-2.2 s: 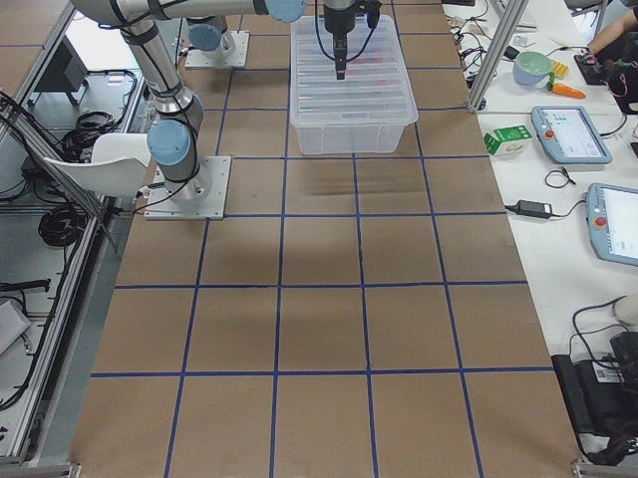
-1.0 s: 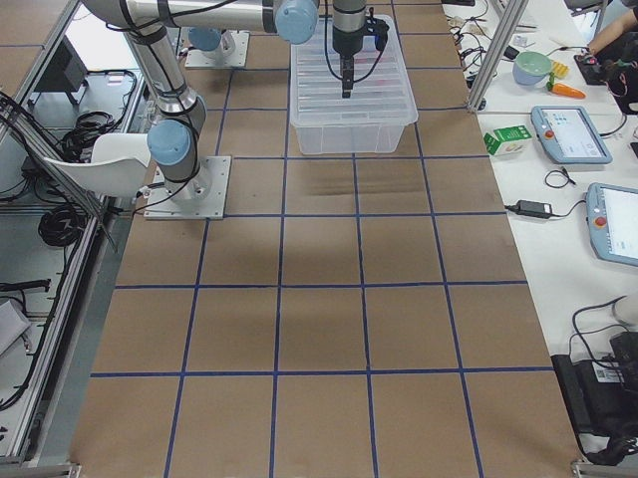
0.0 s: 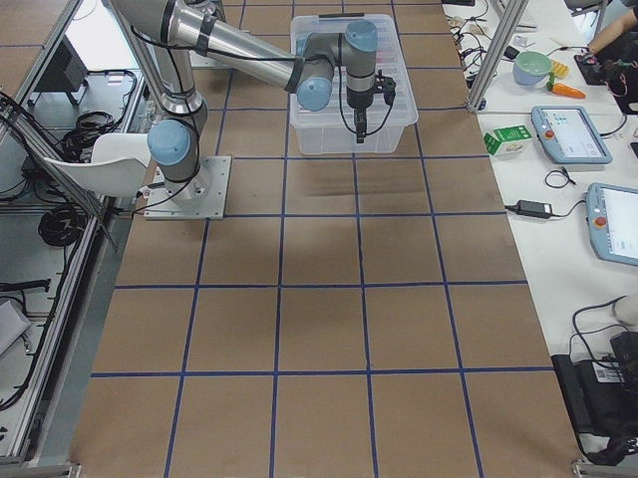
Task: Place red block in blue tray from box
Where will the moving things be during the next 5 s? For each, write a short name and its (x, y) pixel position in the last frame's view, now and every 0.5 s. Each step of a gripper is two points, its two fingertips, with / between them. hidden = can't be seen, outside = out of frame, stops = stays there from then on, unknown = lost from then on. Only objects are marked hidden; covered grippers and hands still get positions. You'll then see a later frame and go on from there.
clear plastic box lid: (350, 67) (350, 73) (351, 79) (351, 87) (351, 97) (351, 106) (352, 111) stops
robot's left gripper: outside outside outside outside outside outside/(338, 9) (340, 11)/(341, 22) (343, 19)/(343, 29) (346, 32)/(344, 42) (344, 46)/(342, 56) (343, 54)/(341, 63)
robot's right gripper: (358, 121)/(360, 141) (361, 132)/(363, 153) (366, 138)/(368, 160) (366, 149)/(368, 171) (364, 159)/(368, 182) (364, 168)/(368, 192) (363, 172)/(368, 197) (364, 164)/(369, 188) (357, 125)/(361, 151) (357, 100)/(358, 124) (361, 69)/(358, 89)

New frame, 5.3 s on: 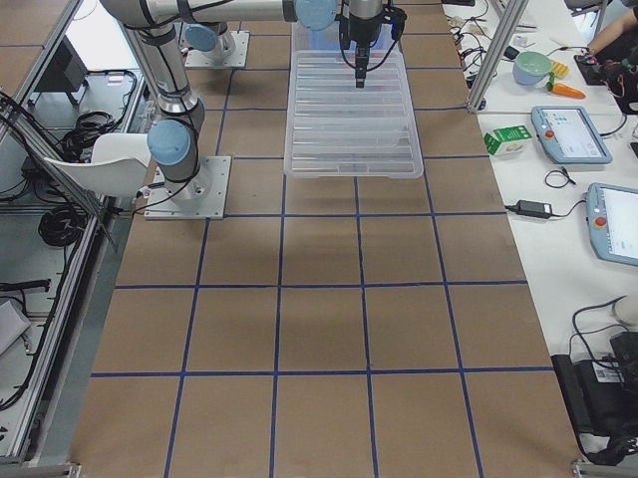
robot's left gripper: (343, 55)/(341, 65) (344, 60)/(343, 68) (345, 63)/(344, 67) (346, 61)/(346, 65) (350, 52)/(350, 56) (355, 29)/(354, 34) (361, 0)/(361, 4) outside outside (353, 5)/(355, 8) (350, 19)/(351, 22)
robot's right gripper: (362, 67)/(360, 87) (362, 67)/(360, 87) (362, 67)/(360, 87) (362, 67)/(361, 87) (363, 72)/(363, 92) (360, 102)/(364, 126) (351, 139)/(353, 167) (347, 171)/(351, 197) (346, 186)/(349, 212) (347, 184)/(351, 209) (350, 174)/(354, 199)

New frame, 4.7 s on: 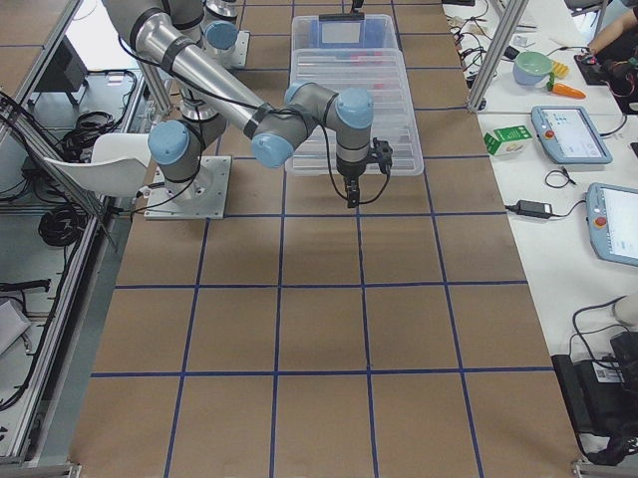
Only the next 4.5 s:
clear plastic box lid: (352, 109) (351, 95) (351, 82) (350, 69) stops
robot's left gripper: (352, 13)/(353, 16) (350, 21)/(351, 24) (349, 24)/(350, 27) (349, 22)/(351, 27) (354, 7)/(356, 16) outside outside outside outside outside
robot's right gripper: (348, 181)/(352, 207) (352, 166)/(356, 191) (354, 146)/(358, 169) (354, 133)/(356, 155) (354, 130)/(356, 151) (354, 129)/(356, 151) (360, 123)/(364, 145) (358, 95)/(361, 117) (344, 76)/(345, 98) (344, 58)/(345, 78)

